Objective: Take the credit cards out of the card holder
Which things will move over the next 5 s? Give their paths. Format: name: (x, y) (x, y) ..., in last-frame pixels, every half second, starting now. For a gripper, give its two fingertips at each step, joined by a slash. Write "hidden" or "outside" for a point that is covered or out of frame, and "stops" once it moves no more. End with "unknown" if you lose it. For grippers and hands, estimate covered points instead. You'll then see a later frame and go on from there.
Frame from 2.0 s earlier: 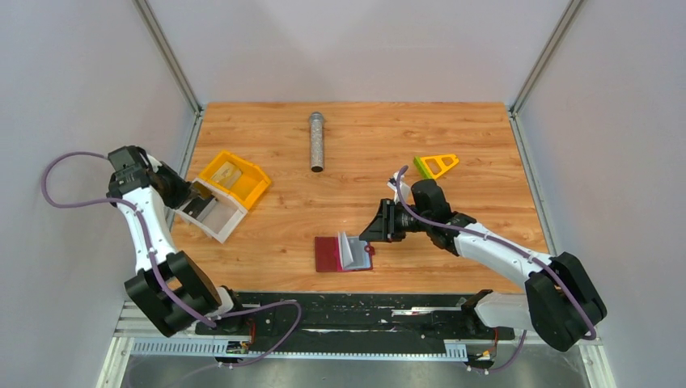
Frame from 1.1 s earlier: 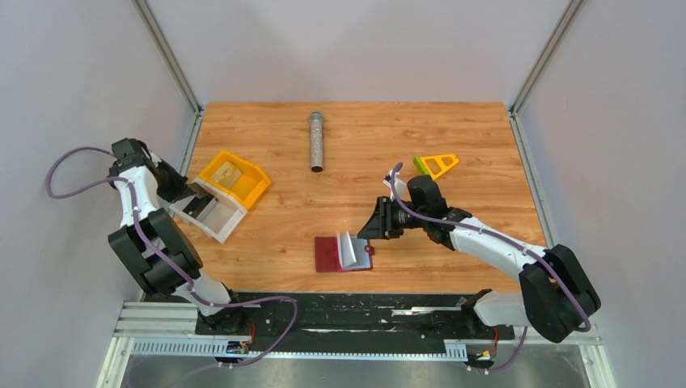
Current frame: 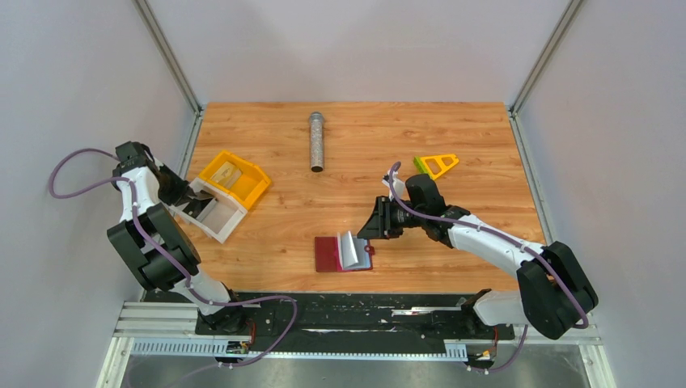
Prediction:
robot's left gripper: (192, 200)/(196, 195) (191, 200)/(197, 193) (190, 200)/(196, 191) (188, 200)/(195, 190) (211, 187)/(220, 179) (268, 200)/(278, 194) (311, 217)/(319, 213) (317, 214)/(325, 210) (321, 216)/(329, 212) (332, 219)/(340, 216) (345, 235)/(349, 234)
robot's right gripper: (358, 235)/(362, 235) (360, 232)/(364, 233) (361, 231)/(365, 232) (362, 230)/(367, 231) (365, 236)/(370, 237) (359, 251)/(367, 252) (344, 254)/(352, 255) (344, 247)/(354, 246) (348, 252)/(359, 251) (336, 253)/(345, 253) (332, 261)/(340, 260)

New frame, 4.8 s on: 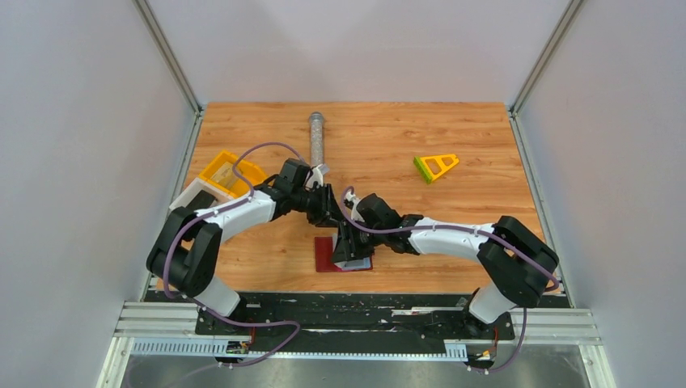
robot's left gripper: (344, 226)/(349, 224) (338, 242)/(341, 241) (332, 247)/(336, 246) (330, 250)/(334, 249) (330, 251)/(334, 250) (330, 253)/(334, 251) (330, 253)/(334, 252) (330, 253)/(334, 252) (328, 250)/(332, 248) (323, 232)/(328, 230) (332, 237)/(336, 235)
robot's right gripper: (332, 260)/(340, 259) (334, 258)/(343, 257) (349, 254)/(358, 254) (353, 255)/(362, 254) (353, 254)/(363, 254) (349, 254)/(359, 254) (347, 255)/(356, 255) (341, 254)/(350, 254) (335, 250)/(343, 250) (323, 250)/(331, 250) (320, 253)/(328, 252)

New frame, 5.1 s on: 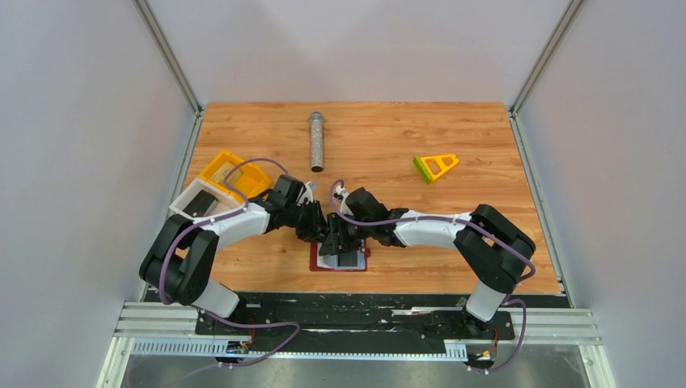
robot's left gripper: (332, 242)/(336, 240) (329, 251)/(333, 249) (332, 250)/(337, 247) (333, 249)/(338, 246) (334, 250)/(339, 247) (337, 251)/(341, 248) (333, 254)/(338, 251) (332, 252)/(337, 249) (334, 252)/(334, 252) (331, 251)/(331, 251) (327, 255)/(330, 253)
robot's right gripper: (320, 253)/(328, 252) (336, 247)/(345, 246) (346, 247)/(354, 247) (348, 248)/(356, 248) stops

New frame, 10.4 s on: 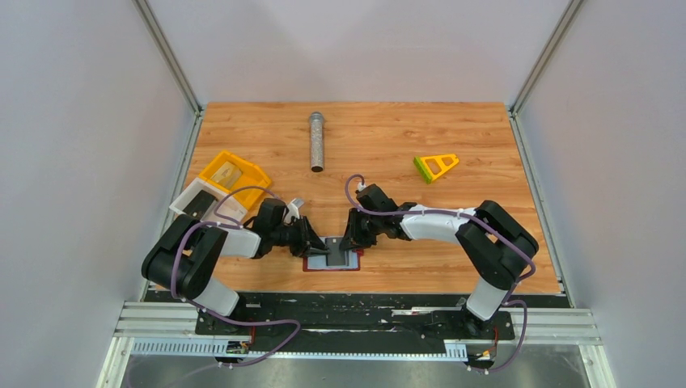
black credit card: (334, 251) (332, 251) (330, 252) (325, 252) (322, 251) (320, 251) (320, 242) (319, 237) stops
robot's left gripper: (327, 252)/(330, 250) (327, 250)/(327, 250) (322, 249)/(322, 249) (316, 249)/(316, 249) (314, 249)/(314, 249) (314, 248)/(314, 248) (313, 242)/(313, 242) (310, 234)/(310, 234) (309, 234)/(309, 234) (309, 233)/(309, 233) (302, 232)/(311, 225)
robot's right gripper: (341, 246)/(344, 247) (341, 246)/(344, 247) (341, 246)/(344, 247) (342, 246)/(345, 246) (335, 243)/(341, 242) (325, 242)/(334, 242) (319, 248)/(333, 247) (315, 247)/(331, 244) (308, 244)/(324, 240) (313, 245)/(325, 242) (319, 250)/(330, 244)

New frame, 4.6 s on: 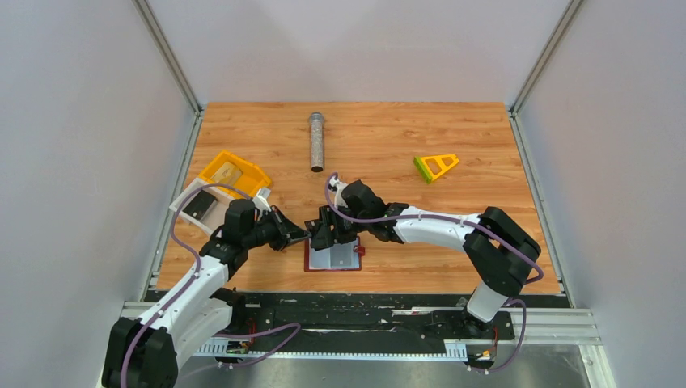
black credit card: (317, 235) (318, 234) (313, 239) (311, 240) (279, 215) (224, 188) (204, 195) (203, 198) stops
robot's left gripper: (309, 233)/(309, 233) (300, 230)/(310, 223) (304, 234)/(312, 230) (307, 234)/(307, 234) (274, 205)/(274, 205) (211, 180)/(211, 180) (190, 190)/(190, 190) (189, 193)/(189, 193) (188, 194)/(188, 193) (188, 199)/(190, 196) (184, 204)/(189, 195)
robot's right gripper: (313, 245)/(325, 242) (319, 250)/(328, 242) (317, 256)/(324, 244) (316, 258)/(323, 245) (318, 258)/(332, 238) (322, 255)/(337, 235) (327, 249)/(342, 230) (330, 248)/(345, 229) (333, 245)/(348, 227) (338, 243)/(353, 226) (340, 240)/(355, 224)

